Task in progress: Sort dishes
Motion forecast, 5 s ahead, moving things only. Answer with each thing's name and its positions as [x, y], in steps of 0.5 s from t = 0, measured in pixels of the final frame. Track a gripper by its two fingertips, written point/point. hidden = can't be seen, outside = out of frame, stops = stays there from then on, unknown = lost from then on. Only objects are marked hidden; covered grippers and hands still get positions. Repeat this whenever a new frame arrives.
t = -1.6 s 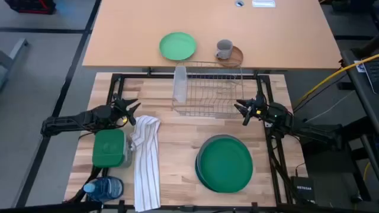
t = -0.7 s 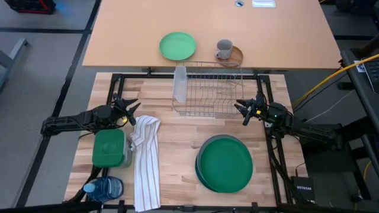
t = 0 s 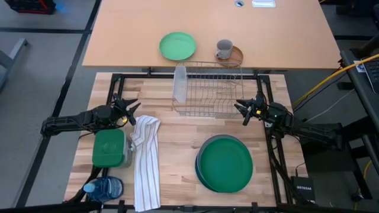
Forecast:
robot's right gripper: [234, 105]/[237, 101] [234, 105]/[237, 101] [234, 105]/[237, 101] [234, 104]/[236, 101] [239, 108]/[239, 103] [239, 122]/[239, 120] [237, 134]/[239, 132] [239, 141]/[241, 138] stops

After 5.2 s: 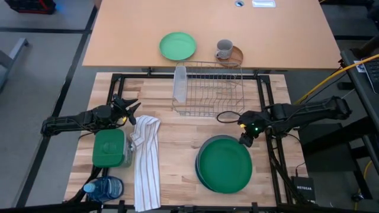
dark green plate: [226, 166] [226, 166] [226, 165] [222, 163] [212, 159] [208, 145] [208, 124] [195, 122] [199, 127] stops
robot's left gripper: [138, 100]/[140, 103] [138, 100]/[140, 103] [138, 100]/[140, 103] [138, 100]/[140, 103] [138, 100]/[141, 103] [132, 95]/[133, 99] [123, 95]/[123, 100] [153, 96]/[154, 101] [168, 104]/[168, 109] [171, 105]/[169, 115] [176, 113]/[173, 122]
robot's right gripper: [239, 143]/[241, 140] [237, 144]/[240, 141] [235, 144]/[237, 142] [231, 141]/[232, 141] [224, 140]/[224, 140] [210, 123]/[210, 123] [210, 107]/[210, 107] [206, 114]/[206, 114] [212, 125]/[212, 125] [212, 126]/[213, 126] [214, 128]/[214, 128]

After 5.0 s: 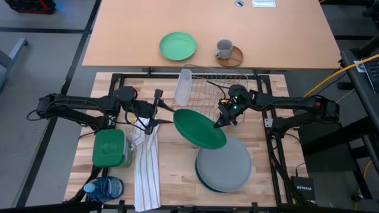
dark green plate: [200, 129] [198, 127] [197, 128] [197, 123] [196, 119] [194, 113] [189, 100] [185, 87] [184, 82] [197, 86] [214, 92]
robot's left gripper: [176, 113]/[173, 122] [175, 118]/[171, 127] [178, 124]/[176, 129] [176, 127]/[176, 129] [175, 125]/[174, 126] [175, 123]/[175, 124] [176, 122]/[175, 123] [175, 118]/[174, 119] [176, 107]/[176, 107] [183, 101]/[182, 101] [218, 101]/[218, 101]
robot's right gripper: [214, 128]/[214, 128] [214, 128]/[214, 128] [214, 128]/[214, 128] [211, 125]/[213, 126] [209, 111]/[209, 112] [213, 108]/[214, 110] [217, 113]/[218, 116] [218, 99]/[219, 101] [223, 85]/[223, 87] [233, 67]/[232, 67] [238, 67]/[236, 66]

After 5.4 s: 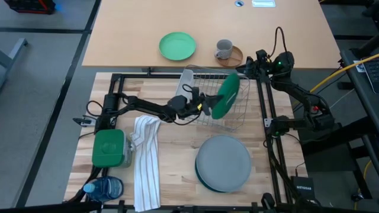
dark green plate: [226, 96] [223, 98] [218, 93] [217, 92] stops
wire dish rack: [212, 98] [212, 98] [206, 95] stops
robot's left gripper: [223, 96]/[223, 96] [222, 95]/[222, 95] [218, 89]/[218, 89] [218, 89]/[219, 90] [219, 91]/[222, 95] [218, 88]/[222, 93] [217, 90]/[221, 96] [215, 90]/[220, 95] [214, 90]/[219, 96] [214, 92]/[218, 97] [212, 93]/[217, 99]
robot's right gripper: [238, 69]/[236, 67] [238, 69]/[236, 67] [235, 67]/[235, 67] [235, 68]/[234, 67] [235, 68]/[234, 68] [235, 69]/[234, 68] [231, 69]/[230, 69] [229, 71]/[228, 71] stops

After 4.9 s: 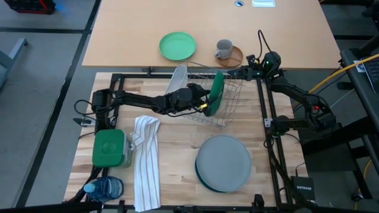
dark green plate: [215, 94] [212, 94] [208, 94] [201, 95] stops
robot's left gripper: [212, 92]/[217, 98] [211, 94]/[215, 100] [209, 94]/[213, 101] [196, 91]/[200, 98] [179, 94]/[179, 102] [182, 93]/[179, 100] [184, 93]/[180, 100] [185, 90]/[182, 96] [190, 87]/[187, 93] [186, 87]/[187, 95] [185, 97]/[191, 101]
robot's right gripper: [228, 72]/[228, 72] [228, 72]/[228, 72] [228, 72]/[228, 72] [228, 74]/[228, 74] [228, 80]/[229, 80] stops

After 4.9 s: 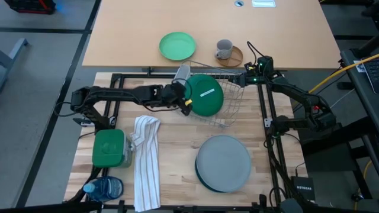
dark green plate: [204, 95] [204, 95] [204, 95] [205, 95] [207, 94] [210, 94] [212, 93] [212, 94] [206, 95] stops
robot's left gripper: [185, 96]/[191, 101] [182, 97]/[188, 97] [183, 99]/[189, 99] [186, 96]/[193, 96] [190, 93]/[196, 94] [193, 91]/[198, 94] [201, 90]/[205, 96] [206, 88]/[210, 95] [202, 86]/[207, 91] [186, 96]/[192, 99] [184, 100]/[190, 102]

